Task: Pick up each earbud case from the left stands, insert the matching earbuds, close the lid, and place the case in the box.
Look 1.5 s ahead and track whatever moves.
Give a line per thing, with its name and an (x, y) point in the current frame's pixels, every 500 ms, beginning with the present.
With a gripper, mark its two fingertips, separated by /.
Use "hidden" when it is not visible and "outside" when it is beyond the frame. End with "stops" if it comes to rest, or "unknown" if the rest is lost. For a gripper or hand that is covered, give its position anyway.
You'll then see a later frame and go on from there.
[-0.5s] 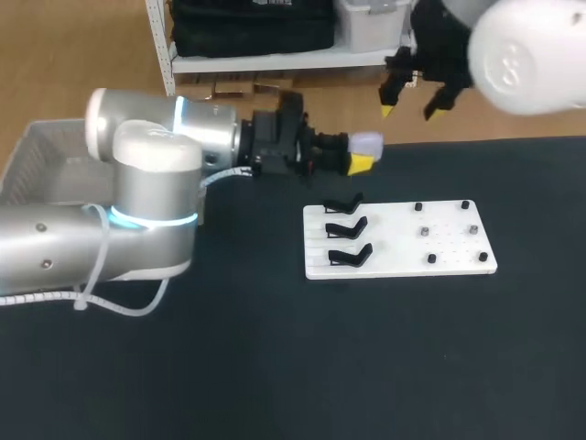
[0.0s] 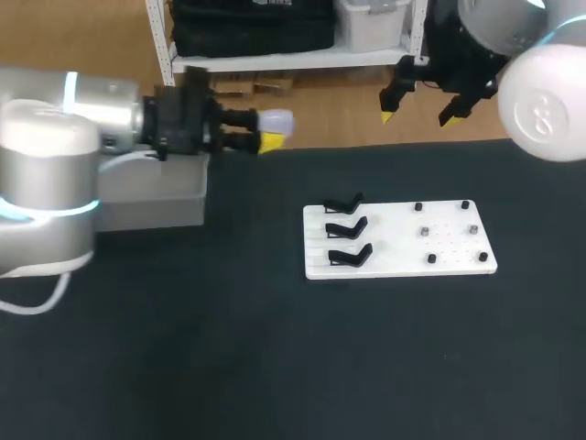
lavender earbud case: (276, 124) (175, 116) (145, 139) (152, 153)
robot's left gripper: (279, 126)/(281, 137) (179, 120)/(181, 131) (146, 145)/(148, 154) (159, 163)/(161, 170)

